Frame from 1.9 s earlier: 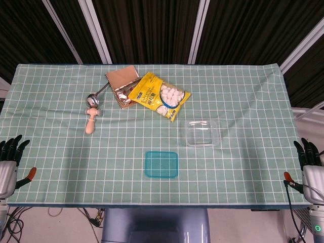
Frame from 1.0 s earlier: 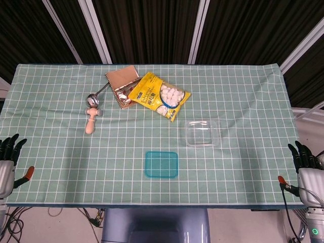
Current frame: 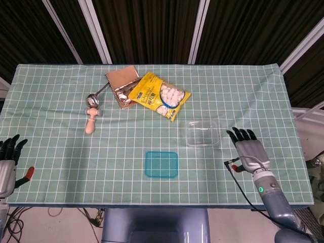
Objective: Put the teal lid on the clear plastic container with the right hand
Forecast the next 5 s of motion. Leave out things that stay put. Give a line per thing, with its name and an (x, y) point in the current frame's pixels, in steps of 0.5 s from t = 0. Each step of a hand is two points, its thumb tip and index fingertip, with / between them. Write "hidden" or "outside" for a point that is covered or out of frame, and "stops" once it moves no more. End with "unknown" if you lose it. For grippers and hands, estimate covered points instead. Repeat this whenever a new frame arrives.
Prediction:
right robot hand: (233, 166)/(227, 131) (204, 165)/(195, 132) (189, 168)/(180, 136) (182, 175)/(174, 143) (176, 176)/(168, 145) (171, 178)/(163, 147) (167, 180)/(160, 149) (165, 181)/(158, 151) (162, 181)/(156, 150) stops

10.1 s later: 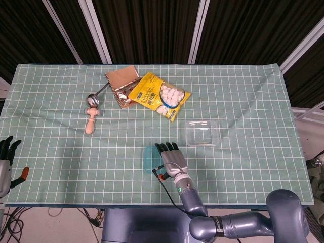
teal plastic lid: (160, 160) (160, 157) (162, 148) (169, 138) (183, 129) (196, 121) (204, 123) (208, 130) (208, 130) (205, 132) (202, 132)
left robot hand: (27, 167)/(21, 140) (27, 167)/(21, 140) (27, 167)/(20, 140) (26, 167)/(19, 140) (24, 167)/(17, 140) (20, 167)/(12, 140) stops
right robot hand: (160, 175)/(155, 144) (159, 172)/(155, 141) (161, 164)/(158, 132) (167, 154)/(167, 121) (182, 145)/(180, 112) (197, 137)/(190, 106) (207, 138)/(196, 107) (211, 144)/(199, 114) (209, 144)/(201, 115) (206, 146)/(198, 116) (203, 146)/(194, 117)

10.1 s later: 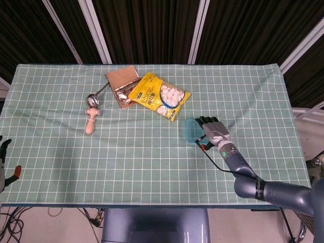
right robot hand: (202, 145)/(195, 119) (203, 145)/(196, 119) (204, 145)/(197, 118) (205, 139)/(199, 117) (200, 129)/(198, 121) (199, 126)/(198, 123) (202, 126)/(200, 125) (203, 129)/(202, 127) (202, 132)/(201, 131) (199, 136)/(199, 134) (199, 132)/(198, 130)

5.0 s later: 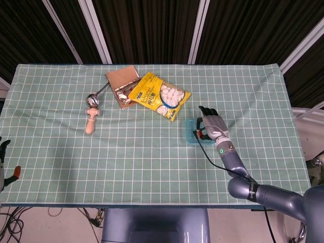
right robot hand: (199, 132)/(198, 130) (206, 123)/(205, 120) (209, 123)/(208, 121) (212, 122)/(211, 121) (212, 124)/(211, 123) (211, 126)/(209, 124) (209, 131)/(207, 130) (209, 139)/(208, 138) (210, 141)/(209, 139) (211, 143)/(210, 142) (212, 146)/(211, 144)

